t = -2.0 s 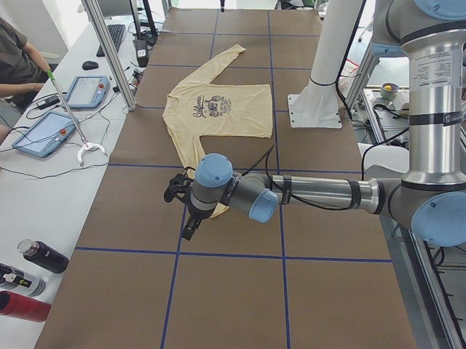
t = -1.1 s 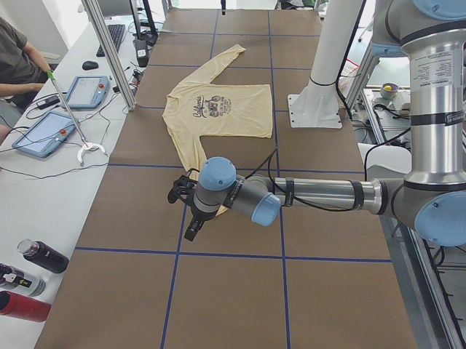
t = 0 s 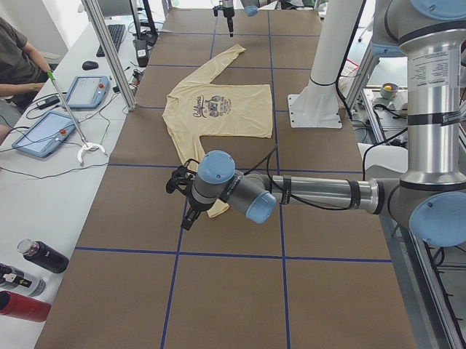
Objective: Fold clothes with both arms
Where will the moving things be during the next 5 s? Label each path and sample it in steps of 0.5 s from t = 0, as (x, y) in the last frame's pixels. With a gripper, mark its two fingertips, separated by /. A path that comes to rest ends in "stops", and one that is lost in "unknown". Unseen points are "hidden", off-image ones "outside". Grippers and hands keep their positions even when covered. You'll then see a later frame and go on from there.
robot's right gripper: (232, 37)/(231, 31) (235, 43)/(234, 38) (235, 48)/(235, 42) (236, 47)/(236, 46) (233, 44)/(233, 44) (213, 46)/(213, 46) (197, 53)/(198, 53) (192, 68)/(192, 68) (199, 87)/(199, 87) (200, 107)/(200, 105) (196, 102)/(199, 96)

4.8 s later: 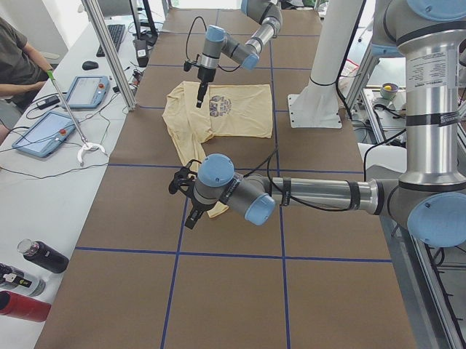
yellow long-sleeve shirt: (211, 121) (211, 121) (211, 121) (211, 121) (211, 121) (211, 121) (211, 119) (212, 118) (212, 116) (212, 113) (213, 111)
robot's left gripper: (192, 222)/(205, 201) (197, 212)/(208, 193) (202, 216)/(212, 199) (201, 219)/(208, 205) (203, 219)/(209, 208) (207, 219)/(212, 210) (210, 217)/(213, 212) (212, 201)/(212, 201) (191, 145)/(191, 145) (196, 92)/(196, 91) (204, 65)/(204, 65)
robot's right gripper: (198, 107)/(200, 102) (196, 83)/(200, 79) (202, 58)/(207, 56) (207, 47)/(211, 44) (209, 45)/(214, 42) (209, 45)/(214, 42) (210, 45)/(214, 42) (209, 41)/(213, 39) (211, 34)/(214, 32) (210, 32)/(214, 29) (209, 29)/(213, 26)

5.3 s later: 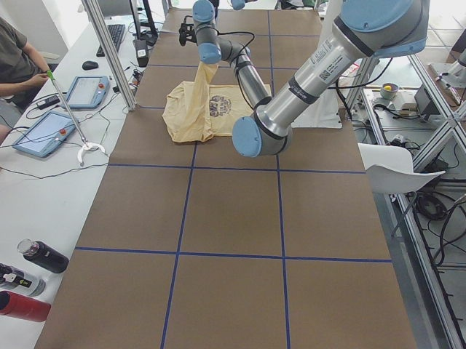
robot's left gripper: (206, 58)/(206, 58) (203, 55)/(203, 55) (200, 61)/(201, 50) (206, 72)/(208, 55) (208, 89)/(211, 71) (208, 95)/(211, 78) stops
robot's right gripper: (209, 28)/(213, 26) (209, 28)/(213, 25) (209, 28)/(213, 25) (211, 36)/(216, 33) (226, 62)/(233, 59) (247, 80)/(255, 77) (258, 84)/(265, 81) (262, 86)/(268, 82) (263, 87)/(269, 84) (267, 86)/(267, 86) (268, 85)/(269, 85)

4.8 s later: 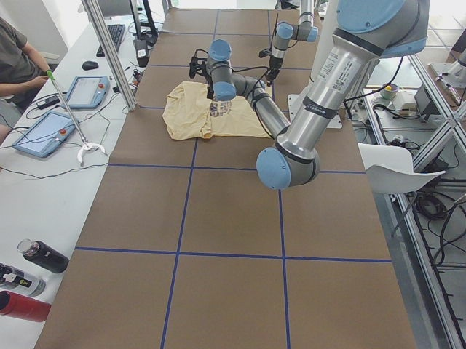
robot's left gripper: (209, 96)/(212, 79) (217, 108)/(215, 90) (249, 123)/(244, 108) (272, 135)/(267, 123) (276, 136)/(271, 125) (274, 136)/(269, 126) (273, 136)/(270, 129) (269, 133)/(269, 133) (276, 127)/(275, 127) (283, 112)/(283, 112) (260, 100)/(260, 100)
robot's right gripper: (268, 86)/(268, 86) (269, 82)/(269, 82) (270, 80)/(270, 80) (270, 81)/(270, 81) (269, 81)/(270, 80) (269, 80)/(269, 80) (269, 80)/(269, 80) (269, 80)/(269, 80) (271, 77)/(271, 77) (275, 70)/(275, 70) (256, 65)/(256, 65)

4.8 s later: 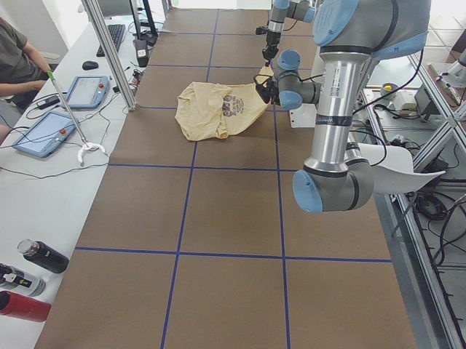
yellow long-sleeve shirt: (220, 108) (213, 108) (207, 109) (205, 109) stops
robot's left gripper: (272, 103)/(272, 103) (236, 101)/(236, 100) (209, 112)/(209, 111) (192, 120)/(191, 119) (183, 131)/(183, 130) (181, 134)/(181, 133) (181, 138)/(180, 137) (180, 141)/(178, 136) (173, 135)/(170, 127) stops
robot's right gripper: (266, 66)/(266, 66) (234, 61)/(234, 61) (214, 61)/(215, 61) (201, 68)/(201, 68) (192, 74)/(192, 74) (188, 78)/(189, 78) (187, 79)/(189, 78) (184, 79)/(192, 76) (183, 79)/(192, 76) (186, 86)/(194, 82) (184, 91)/(192, 88)

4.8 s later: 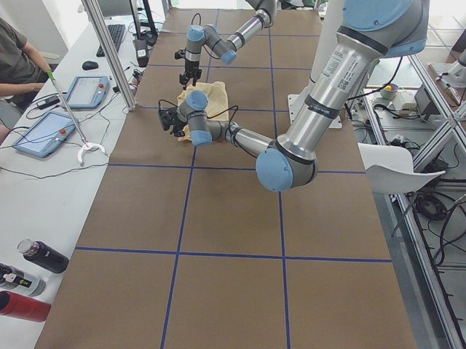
robot's left gripper: (172, 133)/(169, 126) (171, 134)/(169, 126) (171, 137)/(169, 129) (172, 139)/(169, 131) (172, 141)/(169, 133) (172, 142)/(169, 135) stops
robot's right gripper: (185, 90)/(193, 86) (185, 93)/(193, 90) (186, 94)/(192, 91) (188, 92)/(188, 92) (187, 82)/(187, 82) (186, 76)/(186, 76) (185, 76)/(185, 76) (184, 77)/(187, 76) (188, 78)/(195, 75) (209, 79)/(216, 76) (218, 84)/(223, 81)

